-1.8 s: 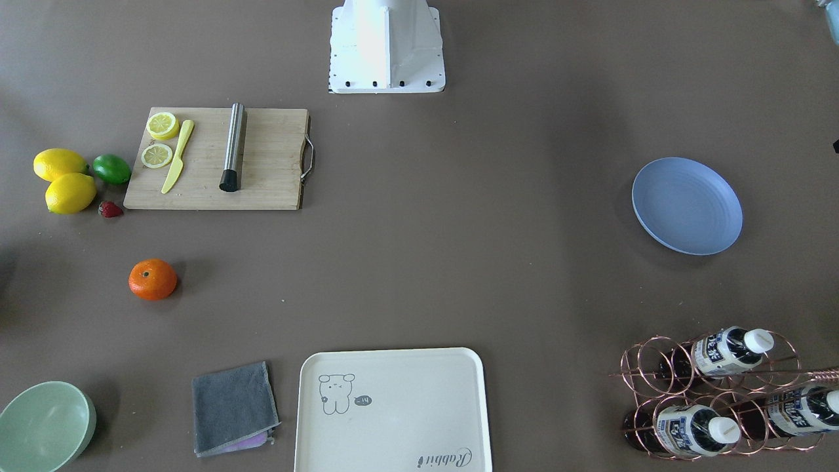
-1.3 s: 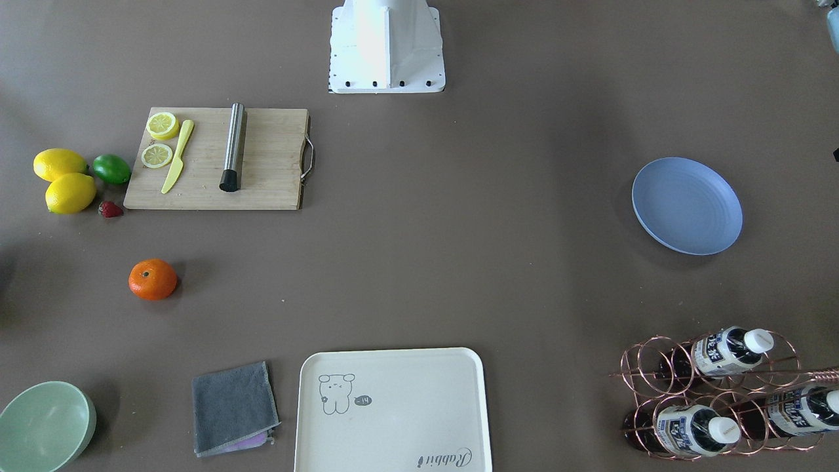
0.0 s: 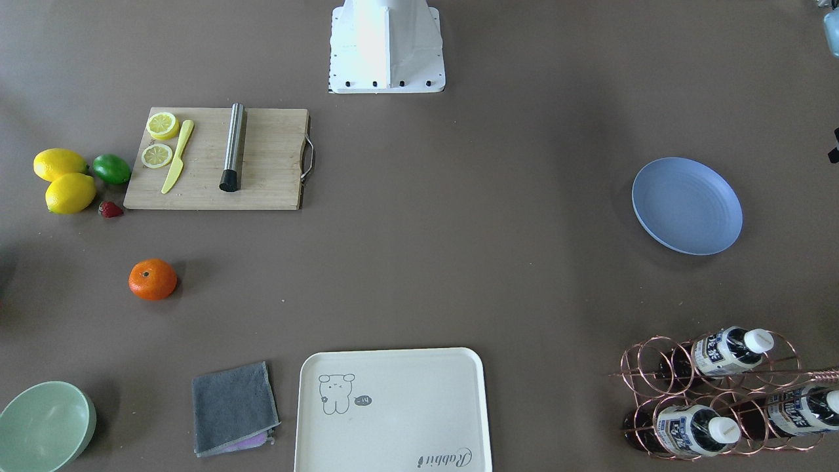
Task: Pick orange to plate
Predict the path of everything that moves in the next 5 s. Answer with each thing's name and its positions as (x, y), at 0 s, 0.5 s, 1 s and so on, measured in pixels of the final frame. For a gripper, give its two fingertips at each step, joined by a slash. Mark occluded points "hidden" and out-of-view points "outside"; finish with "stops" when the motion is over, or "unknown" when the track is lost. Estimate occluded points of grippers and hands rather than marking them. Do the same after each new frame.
robot's left gripper: outside/(833, 160) outside/(834, 162) outside/(830, 164) outside/(824, 166) outside/(821, 165) outside/(820, 165) outside/(815, 165) (826, 191)/(779, 183) (791, 216)/(749, 208) (767, 217)/(727, 210) (752, 216)/(718, 209)

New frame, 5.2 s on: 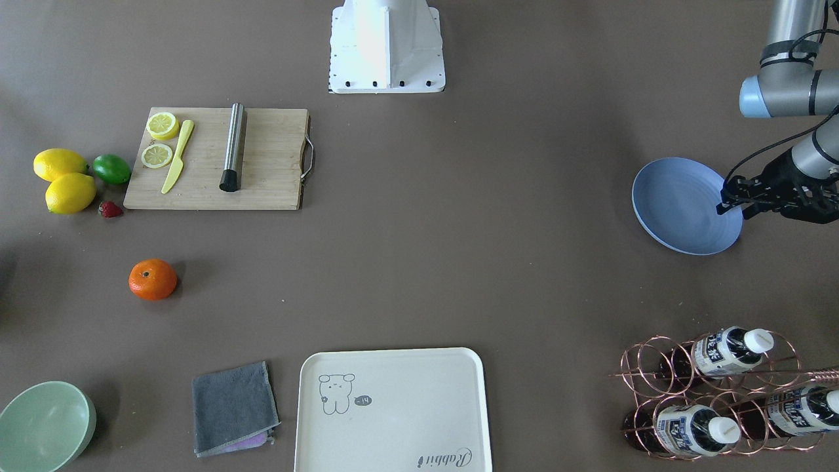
blue plate: (687, 206) (684, 206) (662, 204) (605, 201) (524, 198) (442, 195) (390, 193) stops
orange: (153, 279) (153, 279) (153, 279) (153, 279) (153, 279) (153, 279) (154, 279) (155, 279) (157, 279) (217, 254) (303, 215)
robot's left gripper: (745, 215)/(717, 210) (738, 214)/(717, 210) (717, 210)/(714, 210) (655, 189)/(653, 189) (504, 183)/(503, 183) (446, 181)/(444, 181) (442, 182)/(440, 182) (441, 181)/(439, 182) (447, 182)/(434, 182) (477, 179)/(438, 180) (532, 192)/(493, 193)
robot's right gripper: outside outside outside outside (81, 240)/(29, 257) (147, 261)/(96, 276) (177, 270)/(126, 285) (173, 273)/(122, 289) (170, 276)/(127, 289) (223, 257)/(183, 267) (347, 202)/(310, 209)

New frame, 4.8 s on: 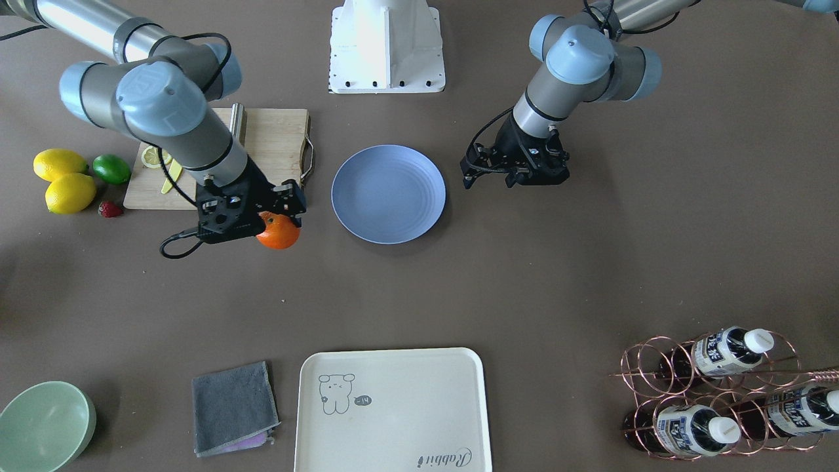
orange: (277, 229) (336, 196) (379, 173) (387, 180) stops
robot's left gripper: (504, 184)/(466, 185) (559, 203)/(519, 202) (564, 205)/(524, 204) (561, 204)/(521, 202) (563, 203)/(523, 202) (595, 203)/(556, 203) (694, 200)/(651, 197) (825, 185)/(776, 177) outside/(830, 165) outside outside
robot's right gripper: (295, 225)/(257, 234) (382, 181)/(346, 187) (397, 171)/(362, 175) (405, 180)/(371, 183) (410, 177)/(367, 182) (351, 176)/(302, 181) (207, 185)/(152, 195) (36, 187)/outside outside outside outside

